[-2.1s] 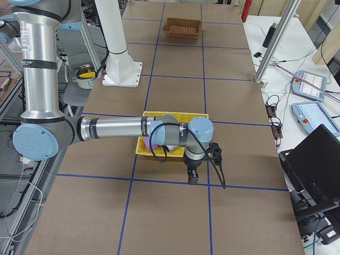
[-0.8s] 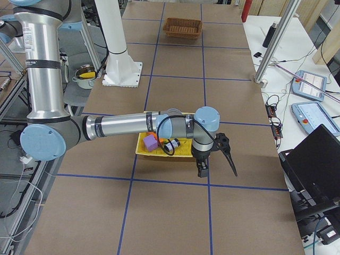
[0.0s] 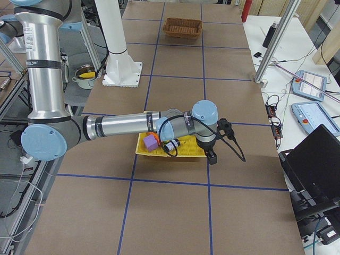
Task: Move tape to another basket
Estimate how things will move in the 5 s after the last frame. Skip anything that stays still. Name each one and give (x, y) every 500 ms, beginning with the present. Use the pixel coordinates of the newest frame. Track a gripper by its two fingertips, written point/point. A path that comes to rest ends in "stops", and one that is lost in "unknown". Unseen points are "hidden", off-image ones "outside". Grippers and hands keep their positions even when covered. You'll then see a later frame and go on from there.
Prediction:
yellow tape roll: (182, 133) (182, 133) (182, 133) (182, 133) (182, 133) (182, 133) (186, 129) (195, 119) (200, 101) (203, 76) (205, 55)
right gripper: (214, 164)/(212, 161) (207, 155)/(205, 152) (201, 146)/(198, 143) (196, 141)/(193, 138) (193, 141)/(190, 138) (189, 140)/(187, 137) (193, 134)/(191, 132) (205, 123)/(202, 120) (209, 105)/(207, 103) (208, 82)/(206, 80) (206, 62)/(205, 60)

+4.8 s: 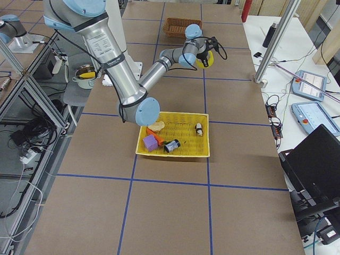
yellow tape roll: (205, 59) (205, 47) (204, 38) (201, 36) (199, 35) (197, 34) stops
right gripper: (207, 66)/(205, 64) (205, 54)/(204, 51) (204, 45)/(202, 43) (201, 43)/(200, 41) (199, 42)/(197, 40) (197, 41)/(195, 39) stops
left gripper: outside outside outside outside outside (207, 13)/(212, 13) (206, 15)/(210, 13) (199, 22)/(203, 21) (195, 25)/(199, 24) stops

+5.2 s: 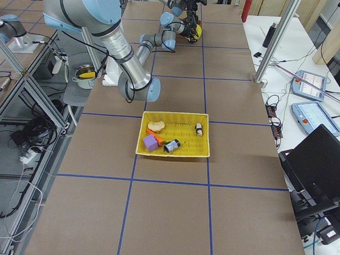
yellow tape roll: (195, 32) (195, 32) (193, 30) (190, 25) (186, 20) (188, 19) (190, 18) (191, 19) (189, 23) stops
right gripper: (195, 40)/(193, 39) (197, 43)/(194, 42) (204, 50)/(201, 48) (220, 64)/(217, 62) (236, 78)/(233, 76) (240, 99)/(238, 96) (243, 121)/(241, 118) (244, 136)/(243, 133) (241, 141)/(241, 137) (241, 142)/(240, 138) (239, 149)/(238, 146)
left gripper: (193, 26)/(195, 25) (193, 26)/(195, 25) (192, 24)/(194, 24) (189, 20)/(191, 19) (186, 15)/(188, 15) (187, 15)/(189, 14) (189, 14)/(191, 14) (190, 14)/(192, 13) (189, 16)/(192, 14) (192, 14)/(195, 11) outside

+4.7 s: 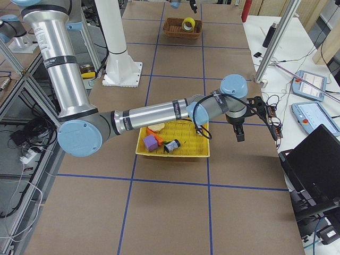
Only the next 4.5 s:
right gripper: (241, 141)/(240, 138) (238, 154)/(237, 151) (235, 167)/(234, 164) (229, 180)/(228, 176) (213, 194)/(213, 190) (198, 207)/(198, 203) (187, 217)/(187, 213) (190, 213)/(190, 209) stops

